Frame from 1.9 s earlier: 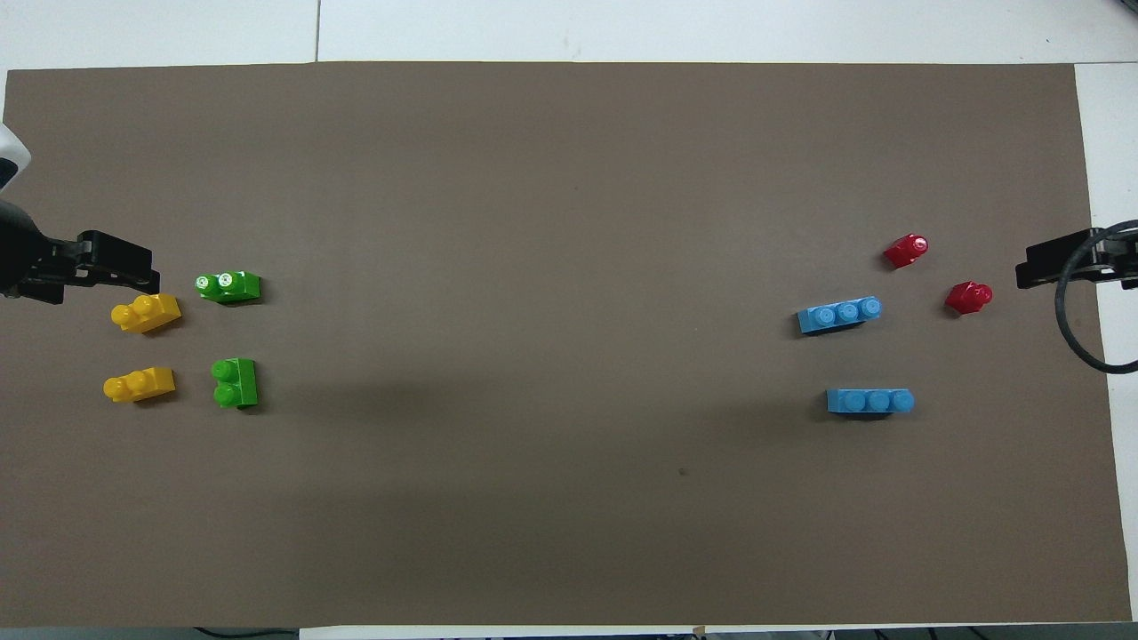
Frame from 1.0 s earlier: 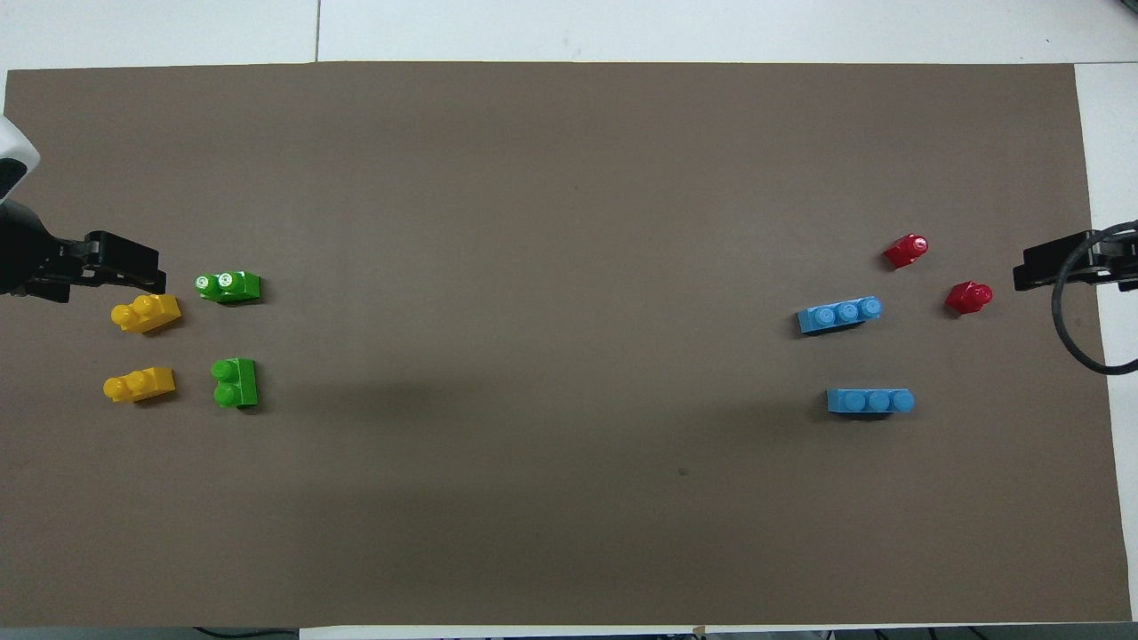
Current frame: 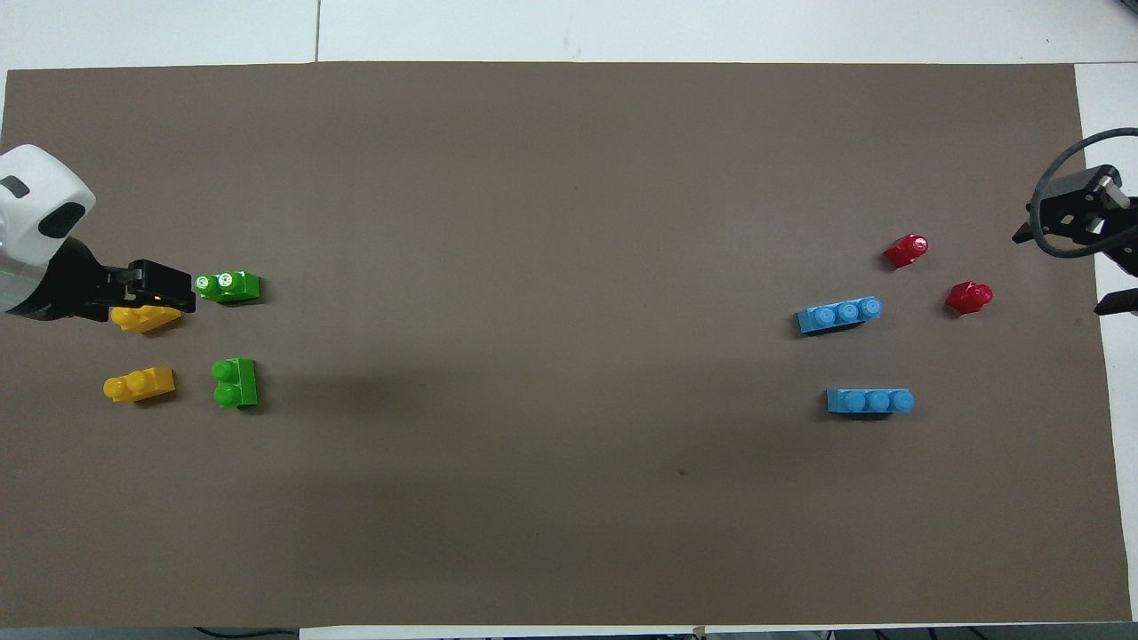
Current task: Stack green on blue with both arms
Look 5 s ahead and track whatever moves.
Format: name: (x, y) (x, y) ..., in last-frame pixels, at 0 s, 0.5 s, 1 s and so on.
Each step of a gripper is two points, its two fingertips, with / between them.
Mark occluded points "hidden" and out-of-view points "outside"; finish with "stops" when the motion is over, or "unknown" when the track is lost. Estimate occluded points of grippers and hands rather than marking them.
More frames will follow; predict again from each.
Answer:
robot's left gripper: (185, 301)/(103, 310) (199, 334)/(124, 346) (220, 359)/(150, 372) (237, 372)/(171, 384) (245, 374)/(180, 387) (248, 372)/(183, 386) (258, 371)/(194, 385) (262, 373)/(199, 390) (251, 379)/(228, 385) (249, 373)/(226, 379) (246, 368)/(222, 374)
robot's right gripper: (1103, 300)/(1025, 234) (1007, 316)/(971, 232) (967, 309)/(947, 233) (933, 318)/(913, 248) (906, 321)/(892, 255) (891, 331)/(875, 267) (885, 334)/(869, 272) (875, 339)/(858, 278) (863, 339)/(848, 280) (861, 338)/(848, 286) (854, 324)/(847, 294)

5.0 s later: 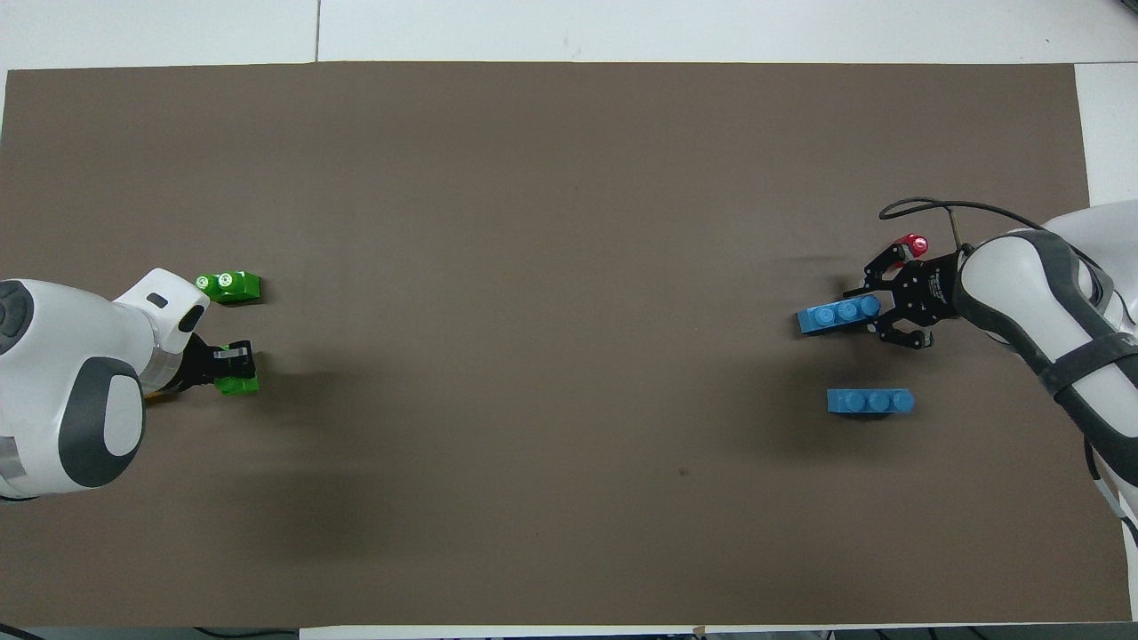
green brick: (235, 370) (235, 370) (234, 370) (233, 367) (254, 353) (284, 343) (326, 337) (373, 330) (437, 328) (490, 328) (510, 328)
long blue brick: (839, 315) (825, 275) (678, 258) (559, 286) (540, 311) (529, 327) stops
robot's left gripper: (246, 368)/(222, 374) (246, 368)/(222, 374) (246, 368)/(222, 374) (241, 363)/(218, 371) (272, 342)/(249, 354) (293, 328)/(272, 343) (334, 321)/(318, 341) (376, 311)/(366, 335) (432, 308)/(428, 334) (498, 307)/(497, 333) (513, 314)/(512, 338)
robot's right gripper: (853, 324)/(847, 294) (835, 282)/(831, 258) (692, 271)/(691, 246) (571, 305)/(571, 280) (544, 335)/(544, 311) stops

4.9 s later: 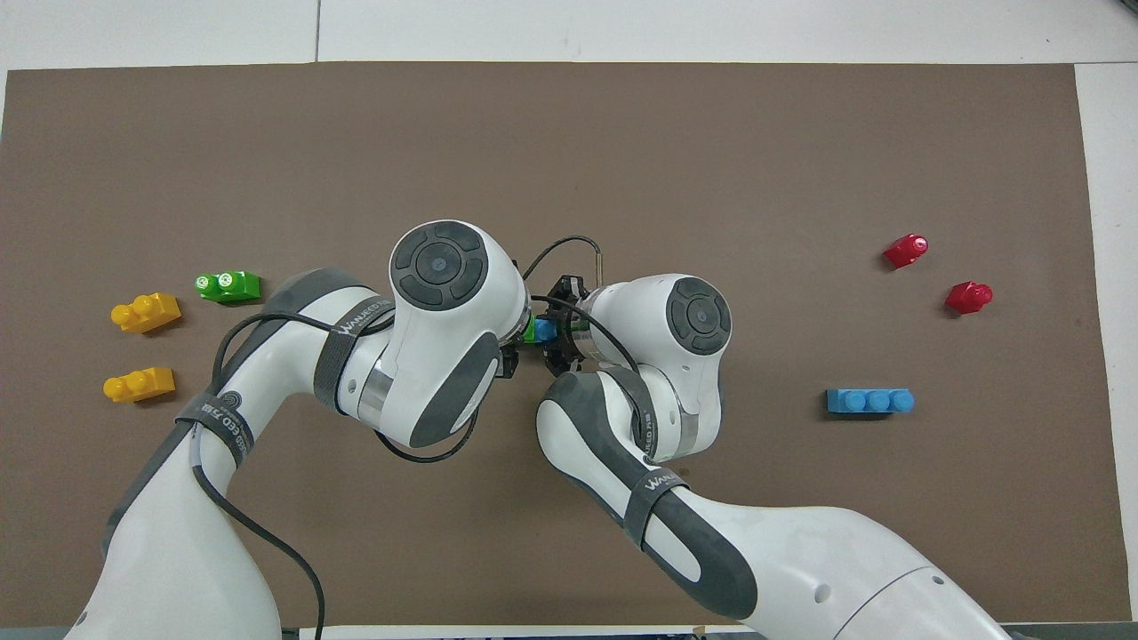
robot's left gripper: (513, 314)/(513, 339) (510, 311)/(511, 335) (509, 307)/(511, 331) (511, 314)/(512, 338) (511, 314)/(513, 338) (512, 315)/(513, 339) (482, 291)/(473, 355) (407, 269)/(375, 336) (273, 266)/(212, 322) (225, 306)/(142, 335) (218, 314)/(129, 330)
robot's right gripper: (541, 342)/(541, 319) (541, 342)/(541, 319) (541, 342)/(541, 319) (541, 342)/(541, 319) (541, 342)/(541, 319) (541, 342)/(541, 319) (541, 342)/(541, 319) (555, 348)/(563, 298) (587, 322)/(598, 259) (672, 286)/(664, 212) (811, 261)/(759, 203)

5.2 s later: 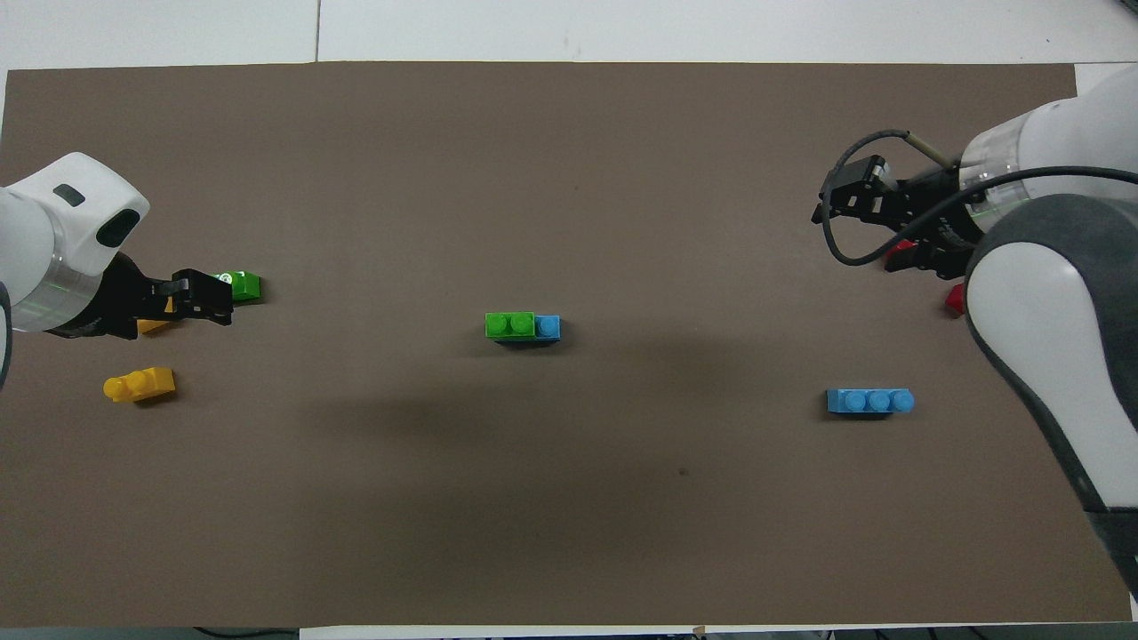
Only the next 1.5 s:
robot's right gripper: (885, 259)/(818, 215) (1017, 278)/(925, 269) (1080, 295)/(985, 296) (1092, 295)/(994, 297)

